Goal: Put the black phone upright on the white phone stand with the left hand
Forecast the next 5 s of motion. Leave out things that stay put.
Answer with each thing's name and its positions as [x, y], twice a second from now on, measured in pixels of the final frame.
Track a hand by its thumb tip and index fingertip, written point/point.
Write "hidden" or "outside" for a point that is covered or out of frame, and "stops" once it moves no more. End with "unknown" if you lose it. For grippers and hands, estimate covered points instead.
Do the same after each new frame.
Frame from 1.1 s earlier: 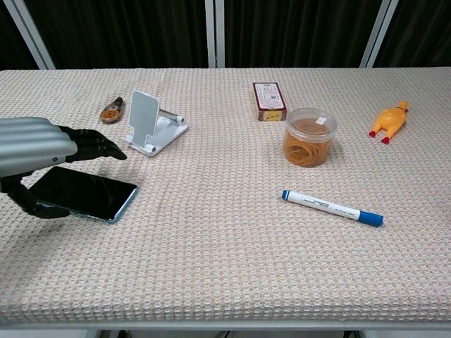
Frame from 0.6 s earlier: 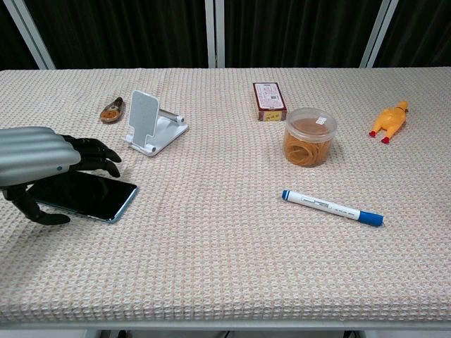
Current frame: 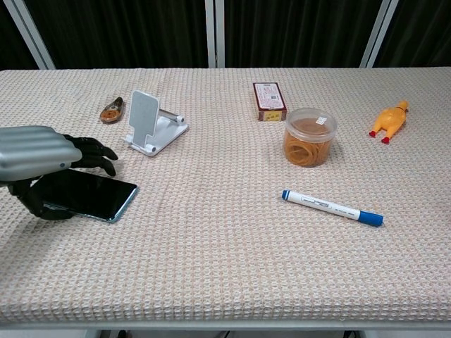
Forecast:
black phone with blue back: [82, 193] [80, 190] [81, 174] [76, 142] [30, 71] [69, 73] [100, 77] [123, 85] [126, 91] [132, 96] [131, 84]
left robot hand: [72, 215]/[114, 175] [66, 208]/[110, 176] [68, 196]/[104, 157] [69, 166]/[76, 145] [36, 92]/[28, 79] [82, 88]/[72, 84] [113, 93]/[97, 87] [137, 100]/[118, 95] [141, 103]/[121, 100] [146, 107]/[125, 105] [147, 94]/[125, 95]

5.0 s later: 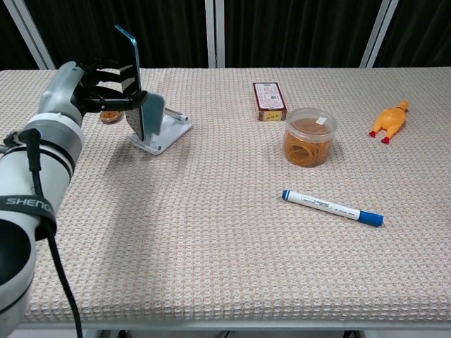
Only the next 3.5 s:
black phone with blue back: [131, 84] [141, 90] [136, 87] [140, 94] [143, 99] [161, 100] stops
white phone stand: [159, 123] [163, 121] [163, 121] [165, 123] [166, 123] [172, 127] stops
left robot hand: [147, 94]/[125, 95] [155, 100]/[134, 101] [151, 97]/[130, 98] [154, 103]/[132, 105] [156, 109]/[134, 109] [168, 115]/[139, 103] [155, 100]/[119, 86] outside

